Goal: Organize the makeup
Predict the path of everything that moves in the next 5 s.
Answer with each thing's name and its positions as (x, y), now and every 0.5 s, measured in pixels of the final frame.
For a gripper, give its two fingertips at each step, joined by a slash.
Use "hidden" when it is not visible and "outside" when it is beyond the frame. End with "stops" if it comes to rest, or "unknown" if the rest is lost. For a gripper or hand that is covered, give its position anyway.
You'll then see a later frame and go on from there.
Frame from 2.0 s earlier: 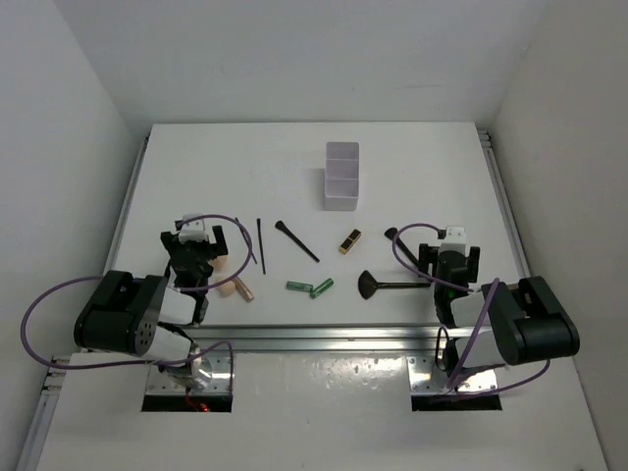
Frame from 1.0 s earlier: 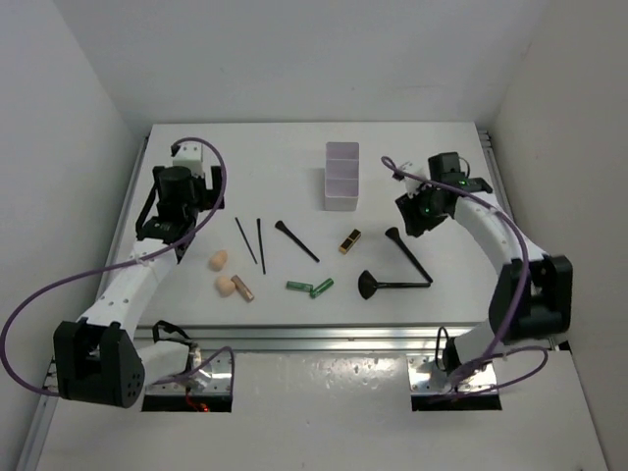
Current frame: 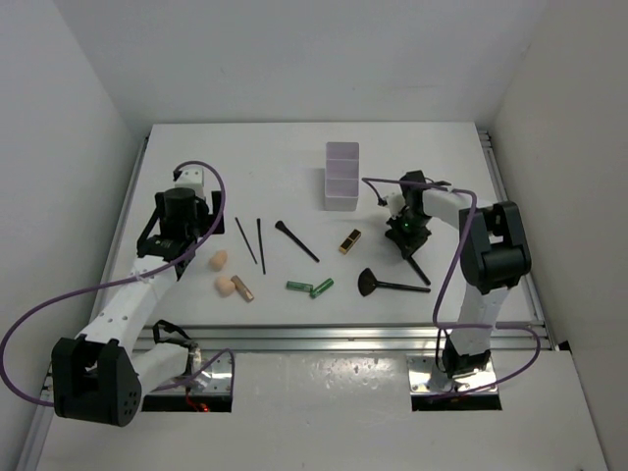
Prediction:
black powder brush: (408, 256) (386, 214) (364, 172) (348, 147) (353, 152) stops
thin black liner brush: (246, 240) (246, 240) (246, 240) (246, 240) (246, 240) (246, 240) (246, 239) (247, 218) (326, 118) (350, 130) (350, 139)
robot's left gripper: (180, 216)/(216, 215) (185, 216)/(220, 216) (188, 221)/(222, 220) (192, 220)/(223, 219) (229, 218)/(247, 217) (238, 234)/(251, 232) (244, 230)/(244, 230) (244, 211)/(244, 211) (318, 116)/(318, 116) (356, 123)/(356, 123) (346, 142)/(354, 148)
robot's right gripper: (407, 255)/(408, 255) (388, 145)/(391, 144) (338, 127)/(341, 126) (335, 157)/(353, 148) (355, 163)/(383, 147) (377, 216)/(404, 198) (387, 215)/(414, 197) (388, 217)/(416, 197) (378, 264)/(396, 242) (384, 276)/(400, 256) (390, 292)/(403, 272)

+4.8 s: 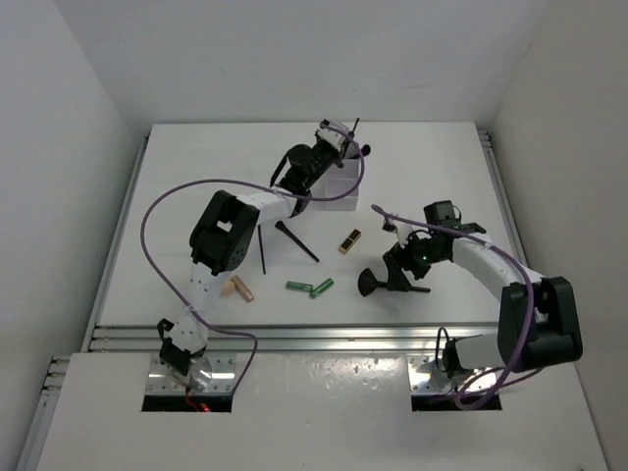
black fan brush: (389, 285) (389, 285) (374, 224) (358, 163) (346, 111) (350, 132) (349, 146) (346, 149) (335, 152) (328, 155) (328, 155)
thin black liner brush: (350, 139) hidden hidden hidden hidden hidden hidden hidden (350, 158) stops
slim black makeup pencil: (261, 246) (261, 246) (261, 246) (261, 246) (261, 246) (261, 246) (261, 246) (262, 246) (261, 246) (260, 227) (284, 141)
robot's left gripper: (353, 134)/(353, 134) (330, 133)/(348, 146) (269, 156)/(293, 163) (230, 201)/(255, 203) (232, 207)/(256, 208) (236, 218)/(258, 221) (243, 222)/(264, 227) (253, 232)/(269, 237) (266, 232)/(270, 233) (265, 232)/(265, 232) (283, 123)/(283, 123)
robot's right gripper: (387, 287)/(402, 269) (392, 294)/(400, 276) (393, 285)/(394, 284) (366, 247)/(367, 244) (344, 117)/(346, 115) (346, 131)/(349, 131) (341, 144)/(357, 136) (353, 153)/(378, 140) (380, 180)/(407, 165) (389, 187)/(417, 171) (379, 200)/(404, 183)

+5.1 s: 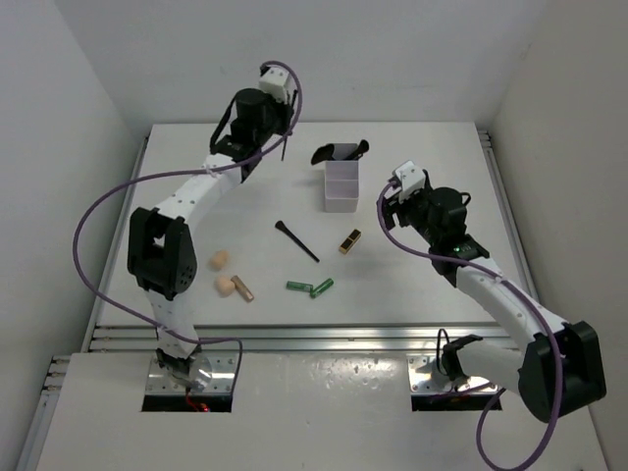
slim black makeup pencil: (289, 126) (350, 126) hidden hidden hidden (335, 154) stops
black small-headed brush: (296, 240) (296, 240) (296, 240) (296, 240) (296, 240) (297, 240) (289, 232) (341, 107) (348, 109) (344, 132) (352, 140)
robot's left gripper: (294, 111)/(294, 111) (353, 118)/(353, 118) (338, 133)/(350, 139) (302, 80)/(325, 87) (159, 158)/(186, 151) (158, 224)/(185, 217) (156, 224)/(183, 217) (164, 228)/(190, 221) (169, 221)/(193, 214) (172, 219)/(196, 214) (193, 232)/(219, 237)
robot's right gripper: (379, 202)/(403, 185) (380, 199)/(404, 185) (379, 198)/(404, 180) (356, 210)/(375, 189) (294, 225)/(308, 208) (293, 240)/(300, 231) (289, 231)/(291, 230) (328, 86)/(330, 85) (349, 108)/(351, 107) (342, 134)/(344, 133) (334, 145)/(350, 137)

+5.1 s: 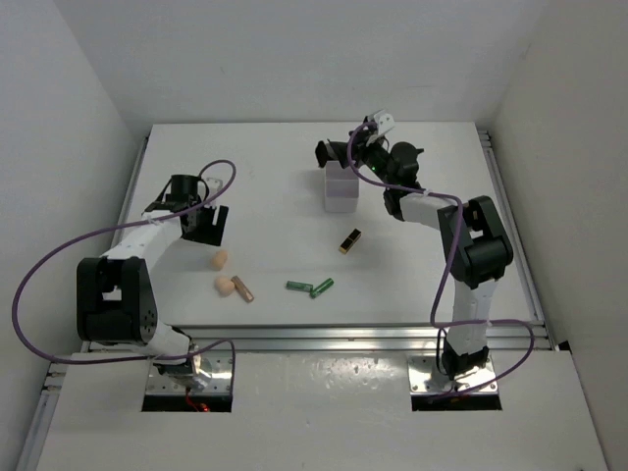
peach makeup sponge: (219, 260) (219, 261) (220, 262) hidden hidden hidden (341, 178) stops
black and gold lipstick: (349, 241) (349, 241) (349, 241) (349, 241) (349, 241) (349, 241) (349, 241) (349, 241) (349, 241) (349, 232) (346, 190)
robot's left gripper: (195, 236)/(220, 242) (208, 249)/(225, 256) (222, 263)/(222, 263) (243, 175)/(243, 175) (344, 167)/(344, 167) (343, 164)/(349, 180) (322, 132)/(336, 153) (246, 192)/(268, 207) (218, 217)/(241, 229) stops
robot's right gripper: (333, 142)/(350, 132) (336, 154)/(353, 143) (343, 171)/(361, 156) (361, 190)/(380, 177) (394, 206)/(415, 197) (399, 213)/(422, 203) (378, 212)/(399, 204) (354, 223)/(380, 232) (347, 230)/(368, 240) (350, 236)/(356, 238) (345, 166)/(351, 164)

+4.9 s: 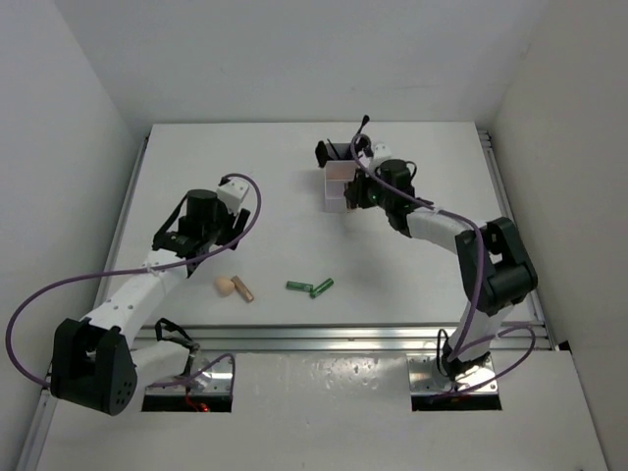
peach makeup sponge: (225, 286) (225, 286) (225, 286) (225, 286) (225, 286) (225, 286) hidden (221, 286) (292, 220) (347, 170) hidden
black and gold lipstick: (349, 198) (334, 164) (339, 183) (339, 187) hidden hidden (341, 196) stops
robot's left gripper: (214, 219)/(237, 230) (211, 220)/(234, 231) (213, 222)/(235, 233) (215, 222)/(237, 232) (222, 231)/(239, 247) (217, 273)/(221, 295) (223, 287)/(225, 301) (218, 295)/(218, 296) (266, 172)/(266, 173) (343, 170)/(344, 171) (340, 168)/(346, 175)
robot's right gripper: (347, 189)/(353, 188) (331, 162)/(334, 157) (339, 191)/(341, 184) (338, 187)/(338, 180) (340, 199)/(342, 178) (341, 215)/(345, 188) (352, 236)/(356, 210) (353, 236)/(359, 211) (370, 222)/(387, 204) (397, 217)/(419, 204) (400, 221)/(423, 206)

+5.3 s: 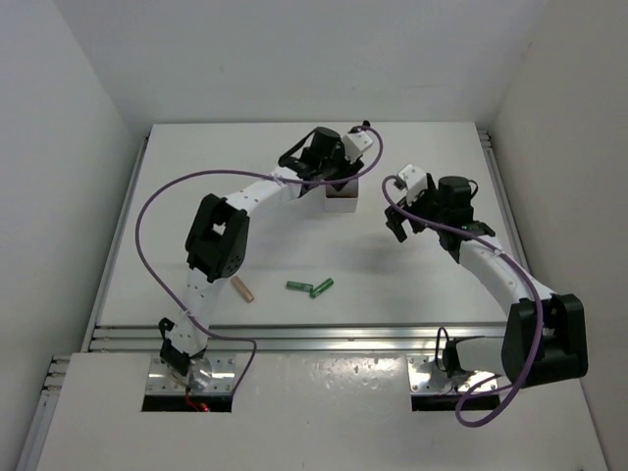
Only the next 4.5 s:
robot's left gripper: (335, 162)/(349, 178) (283, 133)/(302, 146) (206, 192)/(230, 200) (207, 202)/(230, 209) (216, 209)/(235, 221) (240, 251)/(239, 273) (253, 263)/(245, 285) (253, 267)/(245, 288) (253, 277)/(246, 290) (251, 283)/(248, 288)
robot's right gripper: (387, 223)/(411, 200) (341, 276)/(342, 247) (328, 296)/(322, 272) (320, 292)/(317, 283) (333, 288)/(331, 284) (336, 174)/(337, 169) (338, 184)/(339, 180) (341, 190)/(343, 180) (350, 199)/(353, 184) (353, 196)/(358, 180)

